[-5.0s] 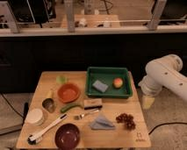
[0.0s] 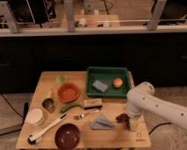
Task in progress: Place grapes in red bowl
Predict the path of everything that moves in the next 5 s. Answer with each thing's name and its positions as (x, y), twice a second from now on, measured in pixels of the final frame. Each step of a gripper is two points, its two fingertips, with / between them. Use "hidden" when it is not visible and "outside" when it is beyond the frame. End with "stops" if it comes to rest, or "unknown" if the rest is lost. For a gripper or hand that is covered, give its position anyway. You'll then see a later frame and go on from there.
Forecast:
bunch of dark red grapes: (126, 121) (125, 119) (124, 117) (123, 116) (121, 114) (120, 112) (119, 110) (118, 108) (117, 106) (116, 104) (115, 102)
robot's right gripper: (131, 130)/(124, 110) (131, 130)/(124, 111) (130, 130)/(124, 112) (131, 131)/(124, 112) (129, 125)/(126, 117) (128, 121)/(127, 119) (130, 118)/(130, 116) (131, 115)/(130, 113) (124, 109)/(124, 108) (118, 106)/(118, 104) (115, 103)/(114, 102)

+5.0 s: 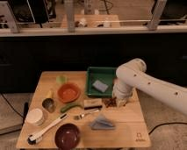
bunch of dark red grapes: (115, 102) (110, 101) (106, 99) (101, 97) (97, 95) (93, 94) (88, 92) (84, 90) (80, 88) (75, 87) (71, 85)
robot's right gripper: (115, 103)/(114, 102) (108, 101)/(107, 99) (102, 99)/(102, 98) (97, 96)/(96, 95) (91, 94)/(90, 93) (87, 92)/(86, 91) (82, 91)/(81, 90) (78, 89)/(77, 88) (75, 88)/(74, 87) (71, 87)/(71, 86) (70, 85)/(70, 85)

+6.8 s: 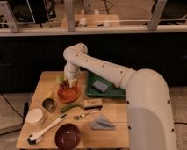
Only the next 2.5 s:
bunch of dark red grapes: (68, 84) (66, 85) (65, 86) (63, 88) stops
robot's right gripper: (67, 85)/(67, 84) (65, 86)/(65, 85) (63, 88)/(63, 87) (61, 89)/(60, 89) (61, 90)/(61, 89) (63, 92)/(60, 89)

